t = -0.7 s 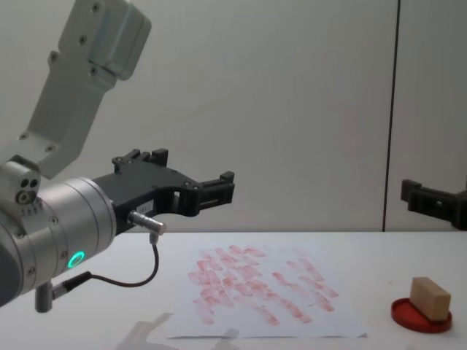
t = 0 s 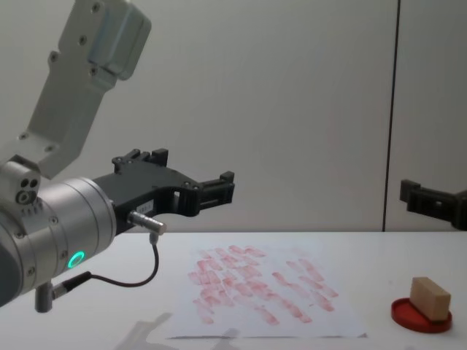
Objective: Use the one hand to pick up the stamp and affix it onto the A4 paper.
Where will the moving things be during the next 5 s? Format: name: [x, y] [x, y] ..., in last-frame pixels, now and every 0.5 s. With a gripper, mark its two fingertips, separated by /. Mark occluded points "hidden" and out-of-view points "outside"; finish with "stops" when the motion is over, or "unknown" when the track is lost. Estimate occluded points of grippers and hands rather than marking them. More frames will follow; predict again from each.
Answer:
wooden block stamp: [430, 299] [430, 299] [430, 299] [430, 299] [430, 299] [429, 301] [429, 295] [430, 282] [413, 248] [375, 214] [342, 251]
right gripper: [404, 190]/[466, 182] [405, 209]/[466, 202] [405, 227]/[466, 222] [407, 259]/[466, 255] [399, 280]/[461, 276] [406, 289]/[441, 286] [411, 287]/[433, 284] [412, 279]/[434, 277] [397, 249]/[419, 247] [358, 215]/[380, 213] [325, 252]/[346, 248]

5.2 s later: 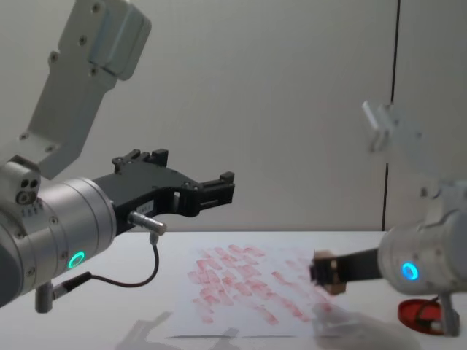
wooden block stamp: [329, 273] [306, 300] [299, 303] [299, 293] [307, 258] [353, 215] [398, 171] [441, 221] [449, 257] [443, 282] [439, 297]
round red ink pad: [428, 317] [424, 323] [419, 327] [423, 321] [436, 312] [432, 315] [428, 317] stops
white paper with red marks: [261, 288] [250, 290] [244, 294] [243, 287] [243, 276] [241, 280] [239, 284] stops
right gripper: [313, 273]/[333, 268] [290, 300]/[311, 295] [283, 303]/[304, 297] [283, 294]/[304, 288] [291, 262]/[313, 256] [335, 218]/[357, 213] [379, 174]/[402, 171] [422, 221]/[445, 218] [430, 257]/[452, 254] [411, 270]/[459, 265] [399, 277]/[463, 271]

